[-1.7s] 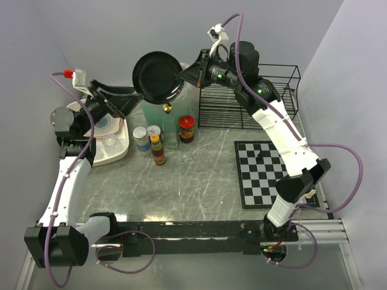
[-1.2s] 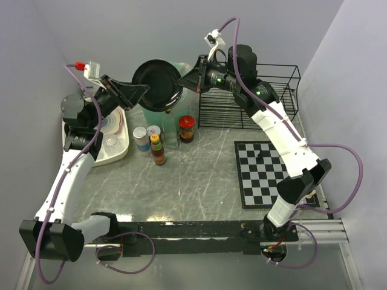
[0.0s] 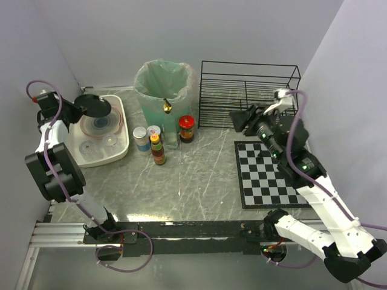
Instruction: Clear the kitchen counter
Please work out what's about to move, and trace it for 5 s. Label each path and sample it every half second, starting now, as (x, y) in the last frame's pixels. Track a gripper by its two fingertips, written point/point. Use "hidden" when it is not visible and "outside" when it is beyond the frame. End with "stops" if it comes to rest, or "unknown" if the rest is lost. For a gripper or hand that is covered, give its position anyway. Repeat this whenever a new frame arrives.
black plate: (93, 106) (97, 115) (101, 119) stops
robot's left gripper: (86, 109)/(86, 108) (88, 117)/(89, 116) (85, 128)/(93, 117) (74, 119)/(87, 103) (75, 111)/(92, 97) (92, 123)/(110, 114) (93, 126)/(111, 116) stops
robot's right gripper: (231, 111)/(241, 112) (233, 127)/(243, 127) (230, 130)/(240, 131) (226, 135)/(239, 135) (223, 148)/(238, 148) (213, 151)/(230, 149) (178, 160)/(195, 149) (153, 159)/(169, 147) (147, 158)/(162, 147) (148, 155)/(162, 146) (151, 154)/(162, 148)

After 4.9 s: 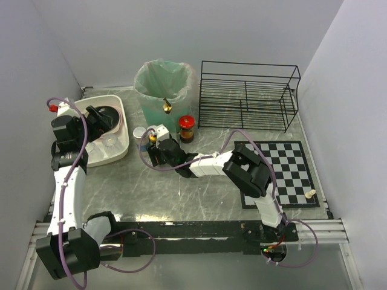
sauce bottle with yellow cap: (156, 150) (168, 153) (179, 156) (212, 127) (241, 87) (261, 75) (275, 79) (285, 81) (291, 82) stops
robot's left gripper: (93, 128)/(110, 118) (93, 128)/(110, 118) (93, 128)/(110, 118) (96, 127)/(113, 118) (100, 127)/(117, 118) (102, 126)/(120, 118) (104, 127)/(121, 119) stops
robot's right gripper: (150, 155)/(163, 148) (152, 154)/(162, 148) (174, 162)/(184, 155) (206, 131)/(219, 127) (235, 78)/(249, 77) (249, 84)/(262, 86) (270, 85)/(282, 88) (284, 87)/(296, 90) (284, 86)/(295, 89) (282, 81)/(298, 86) (283, 81)/(301, 87)

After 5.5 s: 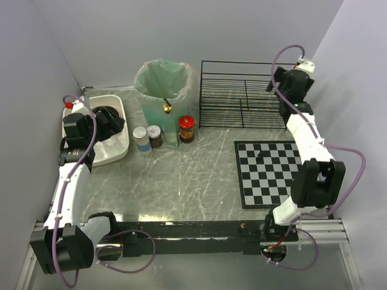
clear glass bottle with gold spout: (170, 127) (170, 127) (170, 127) (170, 127) (170, 127) (169, 127) (169, 127) (176, 133) (185, 136) (221, 107) (245, 90)
robot's right gripper: (274, 83)/(293, 91) (217, 113)/(236, 113) (182, 130)/(199, 123) (162, 129)/(180, 123) (157, 121)/(176, 117) (159, 123)/(174, 120) (160, 123)/(173, 119) (164, 132)/(176, 127) (176, 134)/(188, 128) (214, 104)/(227, 101) (241, 70)/(255, 70)

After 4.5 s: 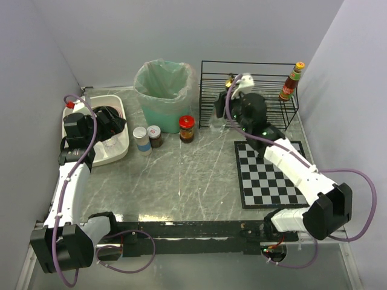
clear glass bottle with gold spout: (222, 106) (245, 89) (269, 72) (274, 74) (278, 75) stops
robot's right gripper: (216, 102)/(229, 99) (242, 69)/(256, 69) (264, 65)/(278, 65) (272, 67)/(285, 68) (274, 67)/(288, 69) (274, 67)/(288, 69) (273, 63)/(290, 65) (270, 74)/(289, 77) (255, 83)/(274, 87) (193, 122)/(211, 119) (180, 125)/(198, 121)

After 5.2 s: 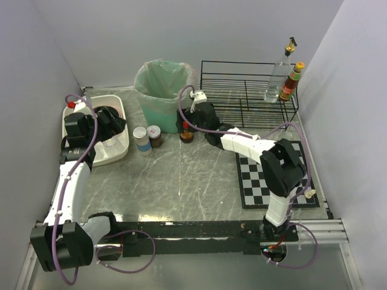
jar with red lid: (187, 129) (187, 129) (188, 130) (190, 135) (217, 102) (243, 83) (253, 79) (257, 82) (257, 85) stops
robot's right gripper: (177, 124)/(194, 120) (176, 128)/(193, 123) (179, 128)/(192, 123) (182, 134)/(195, 129) (206, 101)/(221, 98) (238, 76)/(254, 76) (248, 75)/(263, 76) (250, 77)/(266, 78) (250, 81)/(265, 83) (249, 79)/(265, 80) (249, 77)/(267, 78)

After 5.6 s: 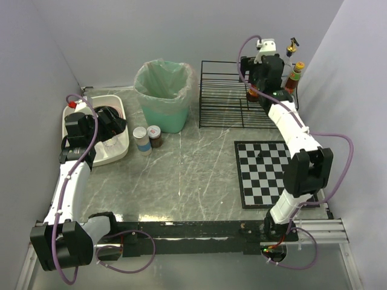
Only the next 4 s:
white shaker with blue label: (142, 141) (142, 141) (142, 141) (142, 141) (142, 141) (142, 141) (142, 140) (144, 144) (148, 153)
robot's left gripper: (109, 128)/(126, 121) (109, 129)/(126, 121) (100, 131)/(117, 121) (91, 132)/(109, 120) stops
robot's right gripper: (242, 69)/(262, 68) (184, 98)/(201, 90) (153, 132)/(167, 123) (136, 136)/(149, 124) (131, 143)/(145, 130) (133, 144)/(145, 132) (131, 145)/(144, 132) (134, 143)/(143, 134) (147, 154)/(155, 144)

